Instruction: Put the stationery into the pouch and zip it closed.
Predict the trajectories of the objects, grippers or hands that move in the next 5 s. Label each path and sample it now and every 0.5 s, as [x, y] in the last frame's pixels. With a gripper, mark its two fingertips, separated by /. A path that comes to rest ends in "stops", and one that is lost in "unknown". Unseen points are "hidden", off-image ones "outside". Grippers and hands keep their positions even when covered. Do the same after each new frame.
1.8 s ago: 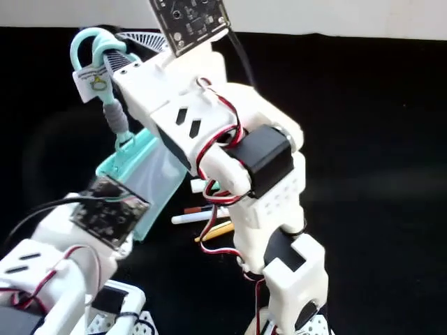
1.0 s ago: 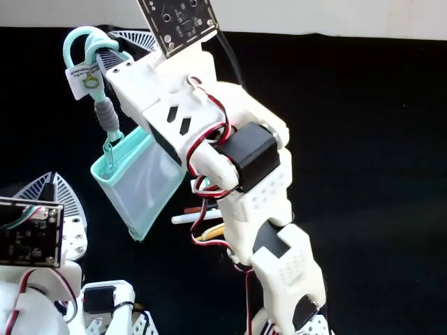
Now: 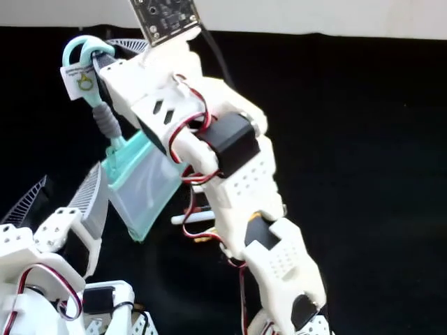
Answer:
mint mesh zipper pouch: [143, 178] [145, 179] [144, 177] [144, 178] [142, 179] [130, 181] [129, 180] [129, 145] [134, 136] [130, 134] [123, 132]
left gripper: [46, 176]/[100, 163] [59, 173]/[102, 152] [58, 181]/[99, 158] [64, 180]/[105, 158] [70, 185]/[109, 163] [66, 193]/[75, 189] [64, 191]/[71, 189] [63, 154]/[68, 151] [71, 134]/[77, 133] [67, 128]/[73, 128] [61, 126]/[66, 126]
right gripper: [94, 53]/[105, 40] [94, 54]/[105, 42] [91, 51]/[103, 38] [86, 54]/[98, 41] [85, 56]/[96, 42] [85, 57]/[96, 43] [98, 51]/[110, 37] [140, 61]/[152, 54] [180, 63]/[190, 56] [204, 57]/[214, 51] [225, 50]/[235, 44]

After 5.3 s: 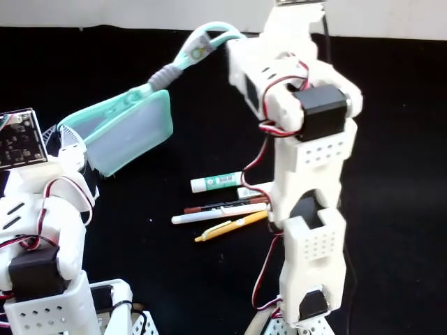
right gripper: [237, 45]/[247, 40] [255, 41]/[265, 36] [260, 40]/[270, 35] [264, 39]/[275, 34] [266, 40]/[284, 34] [265, 59]/[291, 51] [264, 101]/[289, 89] [263, 140]/[281, 124] [263, 178]/[266, 155] [261, 195]/[261, 169] [260, 204]/[259, 179]

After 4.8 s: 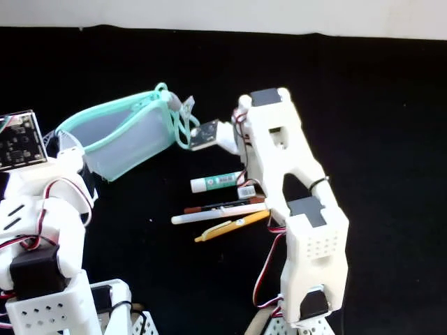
eraser in blue sleeve: [258, 191] [258, 196] [257, 197] [259, 174] [257, 131] [242, 83] [219, 51] [184, 43] [151, 55] [118, 73] [85, 91]
yellow pen: [240, 223] [241, 232] stops
left gripper: [54, 131]/[60, 131] [46, 133]/[52, 133] stops
right gripper: [261, 202]/[259, 175] [260, 207]/[258, 185] [259, 205]/[259, 188] [263, 181]/[263, 167] [259, 139]/[263, 126] [238, 89]/[250, 82] [211, 56]/[229, 53] [174, 48]/[193, 45] [141, 63]/[160, 57] [109, 82]/[128, 75] [76, 102]/[96, 92]

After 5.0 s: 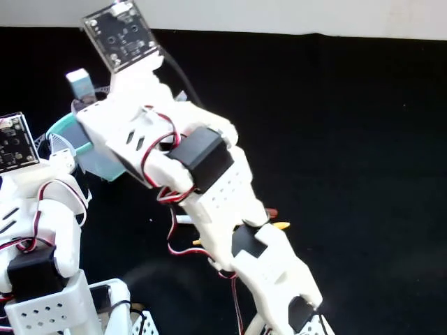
eraser in blue sleeve: [85, 91] [82, 99] [80, 108] hidden [115, 156] stops
right gripper: [76, 102]/[96, 92] [74, 110]/[93, 101] [73, 119]/[90, 110] [80, 119]/[109, 106] [123, 82]/[152, 73] [168, 81]/[197, 73] [191, 107]/[219, 100] [206, 133]/[232, 138] [212, 151]/[232, 168] [214, 160]/[231, 180] [215, 167]/[231, 189]

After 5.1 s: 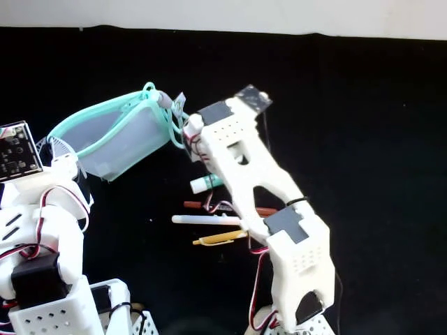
green and white glue stick: [217, 179] [217, 188] [212, 183] [217, 143] [216, 83] [216, 56] [166, 61] [117, 75] [98, 82] [98, 94] [97, 110]
right gripper: [215, 168]/[230, 191] [225, 179]/[235, 198] [226, 169]/[233, 182] [232, 127]/[240, 141] [230, 60]/[241, 73] [225, 20]/[239, 32] [172, 17]/[191, 25] [108, 37]/[133, 33] [87, 43]/[112, 38] [87, 57]/[111, 53] [84, 73]/[108, 69]

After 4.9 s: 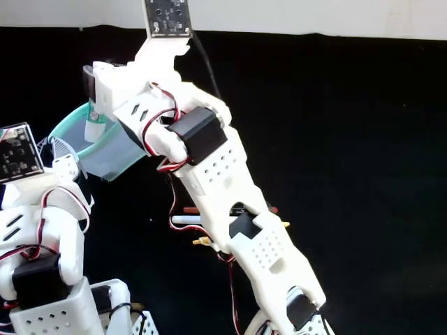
green and white glue stick: [98, 103] [95, 128] [101, 146] stops
right gripper: [87, 67]/[110, 64] [77, 91]/[103, 84] [87, 121]/[114, 112] [91, 109]/[123, 98] [148, 65]/[188, 55] [221, 41]/[268, 26] [237, 112]/[270, 104] [235, 172]/[256, 157] [233, 232]/[242, 209] [232, 248]/[235, 224] [227, 246]/[228, 224]

